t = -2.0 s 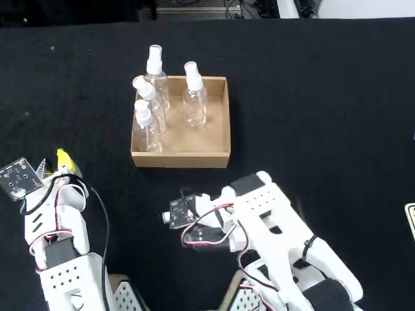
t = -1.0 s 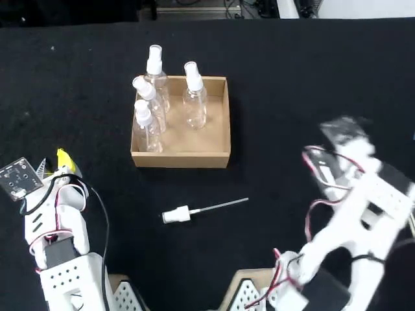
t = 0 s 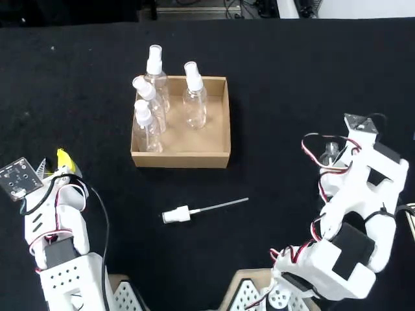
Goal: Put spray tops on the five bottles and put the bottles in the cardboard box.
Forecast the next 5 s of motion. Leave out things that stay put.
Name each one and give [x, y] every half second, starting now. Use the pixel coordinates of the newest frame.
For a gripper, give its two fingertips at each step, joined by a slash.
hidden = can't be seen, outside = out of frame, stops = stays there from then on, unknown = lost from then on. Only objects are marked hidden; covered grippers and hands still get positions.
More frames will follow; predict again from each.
clear plastic bottle: [329, 170] [324, 165] hidden hidden hidden hidden hidden [347, 157] [347, 157] [344, 159] [340, 154]
right gripper: [320, 174]/[343, 175] [314, 170]/[337, 172] [321, 165]/[347, 170] [336, 157]/[365, 165] [341, 153]/[371, 160] [339, 151]/[368, 155] [337, 151]/[365, 149] [335, 152]/[362, 146] [335, 153]/[359, 146] [332, 154]/[355, 149] [329, 146]/[354, 145]

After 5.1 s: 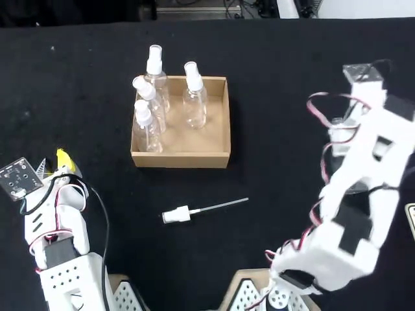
white spray top with dip tube: [196, 211] [196, 211] [196, 211] [196, 211] [196, 211] [196, 211] [196, 211] [196, 211] [196, 210] [196, 211] [184, 211]
clear plastic bottle: [340, 153] [300, 164] [275, 176] [278, 174] [284, 174] [290, 173] stops
left gripper: [45, 158]/[60, 149] [47, 161]/[62, 153] [51, 167]/[66, 159] [65, 165]/[97, 153] [111, 181]/[139, 187] [157, 200]/[176, 226] [170, 206]/[188, 231] [172, 204]/[188, 226] [173, 205]/[186, 226] [174, 209]/[182, 228] [165, 211]/[170, 225]
right gripper: [329, 144]/[353, 144] [289, 151]/[314, 153] [265, 159]/[289, 161] [267, 158]/[292, 160] [274, 157]/[299, 160] [281, 157]/[306, 162] stops

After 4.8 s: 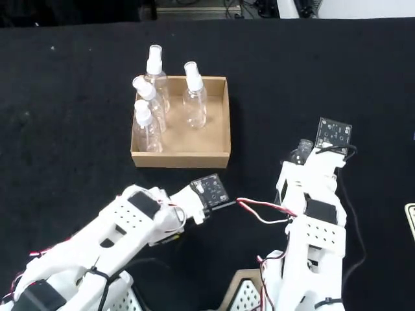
white spray top with dip tube: [196, 213] [166, 208] [102, 200] hidden [6, 213] [4, 213] [10, 212] [37, 205] [77, 194] [76, 194] [65, 200]
left gripper: [173, 213]/[178, 227] [153, 209]/[158, 224] [80, 202]/[88, 217] [23, 210]/[28, 216] [0, 213]/[8, 210] outside outside [15, 222]/[32, 218] [40, 196]/[56, 194] [70, 171]/[85, 169] [50, 178]/[65, 175]

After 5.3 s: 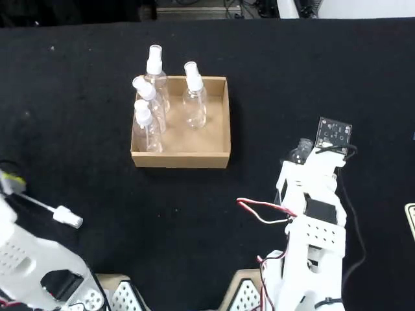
white spray top with dip tube: [51, 209] [49, 217] [47, 225] hidden hidden hidden hidden hidden hidden hidden hidden
left gripper: [10, 189]/[25, 185] [5, 200]/[17, 196] [0, 210]/[10, 207] [30, 217]/[50, 218] [50, 223]/[79, 227] [36, 222]/[64, 225] [28, 221]/[52, 222] [20, 215]/[37, 214] [5, 214]/[22, 211] [10, 221]/[26, 218] [0, 208]/[14, 206]

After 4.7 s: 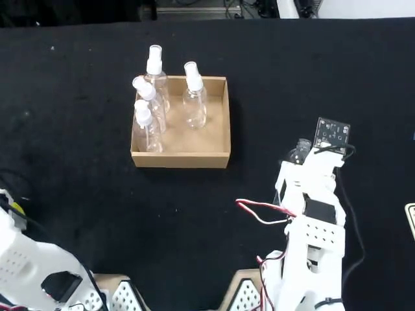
white spray top with dip tube: hidden hidden hidden [54, 121] [113, 90] [173, 59] [188, 65] [195, 107] [203, 123] [247, 117] [292, 111]
clear plastic bottle: [290, 172] [295, 170] [287, 159] [253, 147] [227, 146] [201, 145] [196, 145] [196, 146] [202, 146] [243, 140] [284, 134]
left gripper: [12, 222]/[26, 219] [0, 208]/[14, 206] outside [46, 86]/[65, 87] [103, 56]/[129, 59] [160, 27]/[192, 31] [178, 33]/[208, 38] [188, 71]/[226, 84] [117, 75]/[169, 86] [102, 98]/[145, 105] [87, 122]/[121, 124]
right gripper: [282, 157]/[307, 163] [284, 156]/[312, 160] [269, 146]/[306, 143] [232, 134]/[273, 124] [206, 136]/[244, 124] [180, 138]/[214, 124] [175, 138]/[208, 124] [175, 139]/[209, 124] [181, 135]/[215, 122] [225, 129]/[258, 121] [269, 122]/[301, 119]

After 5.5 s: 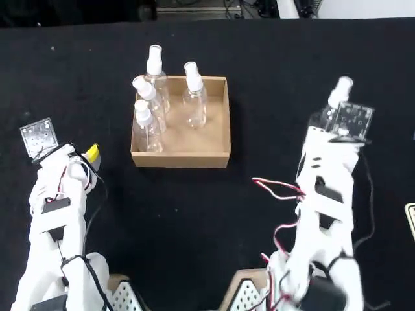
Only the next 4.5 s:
white spray top with dip tube: [336, 105] [343, 112] [351, 118] [358, 125] [358, 136] [359, 137] [359, 136] [357, 135] [355, 134] [355, 138]
clear plastic bottle: [325, 128] [332, 133] [338, 139] [345, 144] [345, 150] stops
right gripper: [313, 115]/[344, 118] [322, 117]/[352, 123] [330, 120]/[361, 127] [338, 122]/[370, 132] [342, 122]/[380, 139] [346, 119]/[387, 137] [345, 121]/[385, 138] [344, 121]/[377, 134] [341, 123]/[371, 134] [341, 127]/[371, 138]

